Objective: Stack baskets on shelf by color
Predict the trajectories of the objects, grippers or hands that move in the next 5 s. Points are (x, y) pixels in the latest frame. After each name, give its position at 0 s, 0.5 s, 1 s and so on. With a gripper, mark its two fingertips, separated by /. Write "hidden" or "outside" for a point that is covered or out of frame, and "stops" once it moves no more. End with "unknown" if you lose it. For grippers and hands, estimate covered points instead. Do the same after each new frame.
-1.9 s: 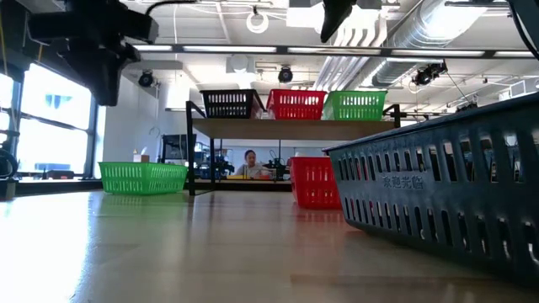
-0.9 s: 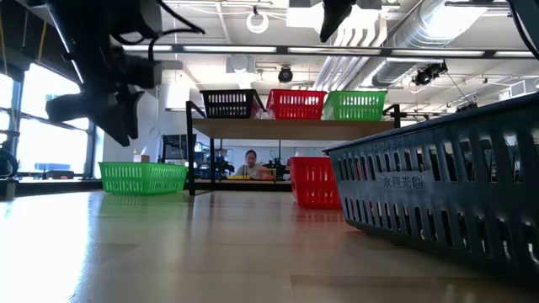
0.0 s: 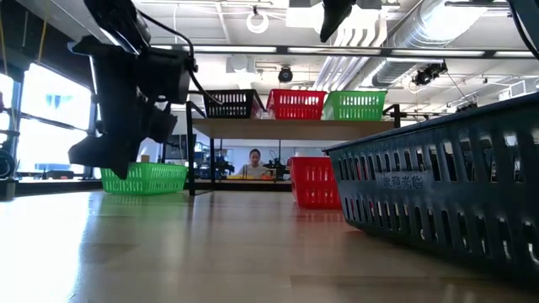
green plastic basket: (143, 178) (134, 162) (124, 141) (131, 81) (147, 33) (167, 14) (183, 14) (191, 34) (194, 36) (198, 36) (201, 37)
robot's left gripper: (131, 170)/(125, 177) (122, 181)/(122, 181) (115, 144)/(115, 144) (122, 72)/(122, 72) (115, 19)/(115, 19) (140, 4)/(140, 4) (164, 27)/(164, 27) (175, 43)/(175, 43) (179, 45)/(179, 45) (183, 43)/(183, 43) (185, 41)/(184, 43)
robot's right gripper: (323, 39)/(324, 41) (323, 39)/(324, 41) (320, 36)/(322, 39) (308, 19)/(311, 25) outside outside outside outside outside/(238, 7) (223, 15)/(236, 30) (227, 32)/(228, 32)

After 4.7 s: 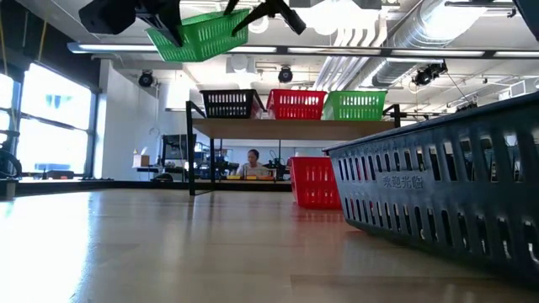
green plastic basket: (200, 36) (202, 38) (205, 40) (218, 41) (271, 42) (323, 48) (352, 66) (350, 73) stops
robot's left gripper: (183, 43)/(183, 43) (183, 45)/(178, 49) (195, 28)/(185, 44) (194, 15)/(185, 33) (192, 20)/(185, 36) (193, 46)/(192, 59) (189, 64)/(190, 75) (187, 68)/(189, 79) (184, 73)/(184, 83) stops
robot's right gripper: (225, 25)/(231, 32) (229, 33)/(229, 34) (234, 41)/(234, 41) (242, 42)/(242, 42) (282, 35)/(282, 35) (341, 49)/(341, 49) (370, 63)/(370, 63) (365, 73)/(365, 73) stops

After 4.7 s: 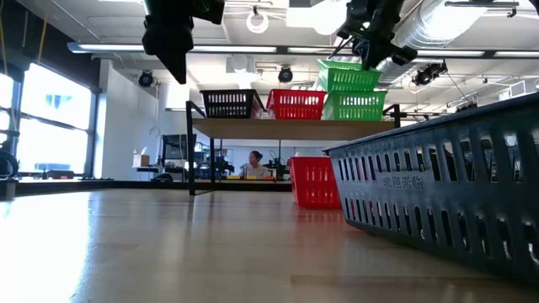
green plastic basket: (349, 78) (351, 73) (355, 74) (358, 74) (362, 76) (366, 83) (367, 84) (367, 84) (370, 100) (382, 125) hidden
green plastic basket: (355, 106) (355, 106) (357, 105) (359, 105) (362, 104) (366, 103) (367, 103) (368, 103) (372, 109) (382, 131) hidden
red plastic basket: (327, 183) (327, 183) (327, 183) (327, 183) (327, 183) (327, 183) (327, 183) (327, 183) (325, 183) (317, 182) (315, 182)
robot's right gripper: (364, 76)/(364, 76) (367, 68)/(367, 68) (373, 56)/(373, 56) (380, 74)/(380, 74) (378, 70)/(378, 70) (382, 80)/(382, 80) (381, 79)/(381, 79) (379, 77)/(379, 77) (376, 76)/(383, 80) (368, 82)/(376, 86) (377, 61)/(385, 67)

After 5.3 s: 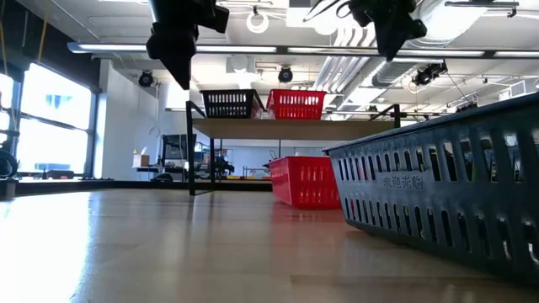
green plastic basket: hidden hidden hidden hidden hidden hidden hidden hidden (388, 95) (376, 63) (366, 51)
green plastic basket: hidden hidden hidden hidden hidden hidden hidden hidden (390, 100) (377, 67) (366, 53)
robot's left gripper: (188, 79)/(187, 88) (185, 66)/(184, 73) (184, 63)/(184, 70) (185, 63)/(185, 70) (185, 63)/(185, 70) (185, 63)/(185, 70) (185, 63)/(185, 70) (185, 63)/(185, 70) (185, 63)/(186, 70) (188, 63)/(188, 70) (194, 62)/(195, 68)
robot's right gripper: (382, 53)/(388, 59) (386, 39)/(393, 45) (422, 74)/(429, 78) (471, 100)/(465, 106) (451, 138)/(443, 142) (466, 171)/(458, 173) (460, 172)/(459, 172) (427, 130)/(427, 130) (406, 66)/(406, 66) (370, 25)/(370, 25) (348, 29)/(348, 29)

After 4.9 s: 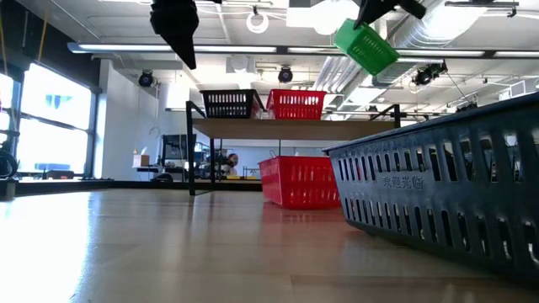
green plastic basket: (367, 46) (362, 69) (359, 88) (358, 99) stops
green plastic basket: (367, 49) (362, 71) (359, 91) (358, 102) stops
robot's left gripper: (193, 62)/(194, 68) (194, 62)/(195, 68) (194, 62)/(194, 68) (193, 64)/(193, 69) (193, 64)/(193, 70) (193, 64)/(193, 70) (185, 70)/(180, 69) (162, 57)/(154, 46) (110, 29)/(91, 4) (69, 9)/outside outside
robot's right gripper: (355, 30)/(355, 30) (344, 55)/(344, 55) (338, 78)/(338, 78) (337, 93)/(337, 93) (332, 92)/(342, 94) (336, 75)/(346, 77) (335, 35)/(343, 42) outside/(359, 11) outside/(353, 11) (346, 72)/(336, 82) (340, 141)/(332, 144)

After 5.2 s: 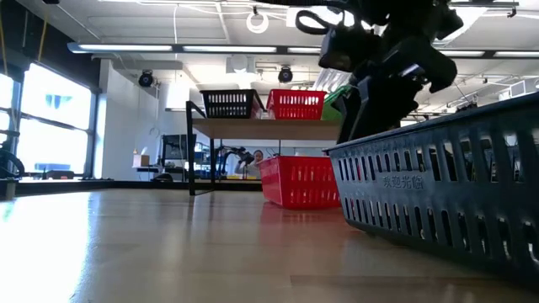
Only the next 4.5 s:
red plastic basket: (307, 182) (303, 173) (299, 162) (271, 86) (262, 23) (280, 19) (297, 25) (297, 61) (297, 77) (296, 87)
robot's left gripper: outside outside (52, 0)/outside (83, 10)/outside (163, 26)/(157, 20) (186, 48)/(183, 50) (193, 59)/(193, 61) (192, 63)/(195, 65) stops
robot's right gripper: (346, 154)/(337, 157) (348, 178)/(341, 177) (335, 146)/(335, 146) (303, 53)/(303, 53) (284, 0)/(284, 0) (294, 7)/(294, 7) (310, 19)/(310, 19) (312, 53)/(312, 53) (311, 74)/(311, 74) (310, 82)/(310, 82)

